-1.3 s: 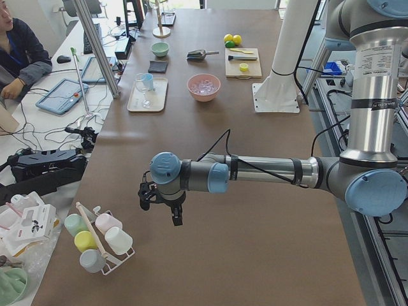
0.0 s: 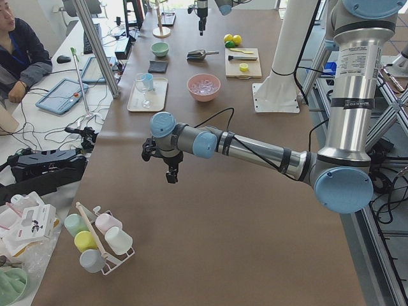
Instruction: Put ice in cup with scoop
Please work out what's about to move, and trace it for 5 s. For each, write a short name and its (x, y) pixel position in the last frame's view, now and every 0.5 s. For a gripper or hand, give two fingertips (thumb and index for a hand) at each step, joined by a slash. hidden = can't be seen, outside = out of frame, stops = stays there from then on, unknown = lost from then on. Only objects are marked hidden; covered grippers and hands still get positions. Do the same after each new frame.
metal scoop: (200, 54) (200, 54) (200, 54) (200, 54) (200, 54) (195, 45) (190, 36) (188, 32) (191, 36) (193, 39) (194, 47)
person's hand: (10, 96)/(11, 101) (10, 96)/(11, 101) (10, 96)/(11, 101) (10, 96)/(11, 101) (10, 96)/(11, 101) (7, 81)/(7, 86) (4, 65)/(3, 71) (2, 55)/(0, 61) outside outside outside
robot's left gripper: (175, 180)/(180, 161) (177, 157)/(185, 141) (182, 136)/(194, 125) (197, 117)/(210, 109) (193, 112)/(206, 106) (191, 108)/(205, 105) (191, 106)/(206, 106) (197, 103)/(211, 103) stops
robot's right gripper: (203, 40)/(206, 36) (207, 53)/(209, 47) (212, 59)/(213, 53) (214, 61)/(215, 55) (214, 60)/(214, 58) (215, 58)/(215, 57) (206, 42)/(206, 40) (201, 33)/(199, 32) (199, 32)/(196, 32) (199, 30)/(196, 30) (198, 36)/(195, 36)

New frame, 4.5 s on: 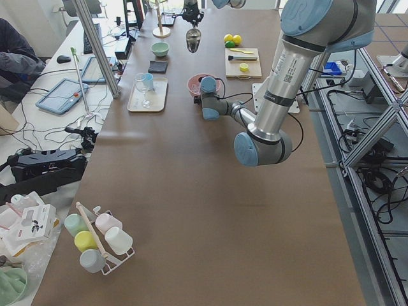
metal scoop: (193, 39) (194, 47) (199, 53) (204, 59) (205, 63) (204, 66) (203, 69) (202, 71) (202, 74) (201, 77) (200, 78)
robot's right gripper: (199, 30)/(196, 30) (197, 36)/(194, 36) (203, 43)/(200, 44) (208, 44)/(205, 44) (209, 49)/(206, 49) (208, 53)/(205, 53) (208, 56)/(205, 56) (208, 60)/(205, 60) (208, 64)/(205, 64) (208, 68)/(205, 68) (208, 70)/(205, 70)

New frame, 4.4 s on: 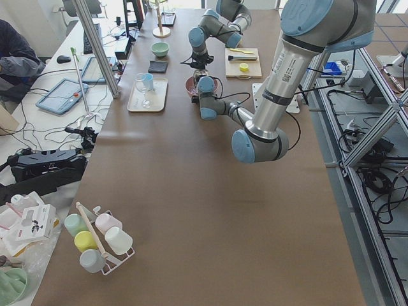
metal scoop: (201, 77) (200, 78) (200, 79) (200, 78) (200, 76) (201, 75) (200, 71) (196, 64) (184, 54) (171, 48) (159, 43)
robot's left gripper: (197, 102)/(211, 102) (197, 103)/(211, 102) (196, 103)/(210, 102) (193, 104)/(207, 103) (192, 104)/(206, 103) (193, 104)/(206, 103) (193, 104)/(206, 103) (190, 104)/(204, 102) (182, 110)/(197, 106) (166, 127)/(181, 119) (155, 160)/(168, 145)
robot's right gripper: (208, 67)/(205, 67) (208, 70)/(205, 69) (208, 72)/(205, 71) (208, 71)/(205, 70) (208, 73)/(205, 72) (209, 73)/(206, 73) (208, 74)/(206, 73) (205, 65)/(202, 65) (195, 54)/(192, 52) (184, 43)/(183, 42) (177, 45)/(176, 43)

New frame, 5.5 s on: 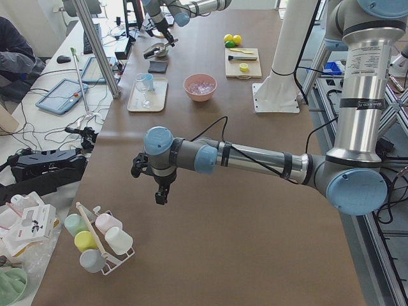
metal scoop: (157, 50) (157, 53) (158, 57) (159, 59) (159, 61) (159, 58) (158, 56) (160, 52) (169, 43) (178, 35) (185, 37)
robot's left gripper: (164, 200)/(171, 180) (174, 217)/(179, 195) (179, 222)/(182, 200) (178, 222)/(182, 200) (178, 222)/(181, 200) (179, 223)/(182, 200) (179, 223)/(182, 201) (180, 223)/(183, 201) (180, 223)/(184, 200) (182, 224)/(185, 202) (181, 220)/(184, 198)
robot's right gripper: (176, 49)/(174, 48) (176, 53)/(175, 51) (177, 53)/(175, 51) (178, 53)/(176, 51) (178, 53)/(177, 52) (178, 51)/(176, 50) (176, 48)/(175, 47) (175, 47)/(173, 46) (177, 44)/(176, 42) (193, 37)/(192, 35) (205, 36)/(204, 35)

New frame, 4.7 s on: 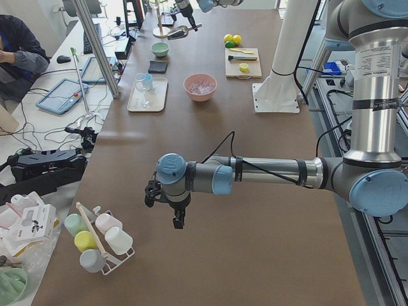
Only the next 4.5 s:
metal scoop: (181, 32) (187, 39) (193, 47) (197, 52) stops
robot's left gripper: (181, 223)/(184, 201) (180, 220)/(183, 197) (179, 218)/(182, 195) (180, 216)/(183, 193) stops
robot's right gripper: (199, 35)/(199, 33) (206, 40)/(206, 38) (210, 54)/(210, 53) (213, 58)/(213, 56) (214, 59)/(214, 57) (214, 60)/(214, 55) (205, 52)/(207, 45) (193, 23)/(194, 17) (195, 3)/outside (198, 7)/(198, 1)

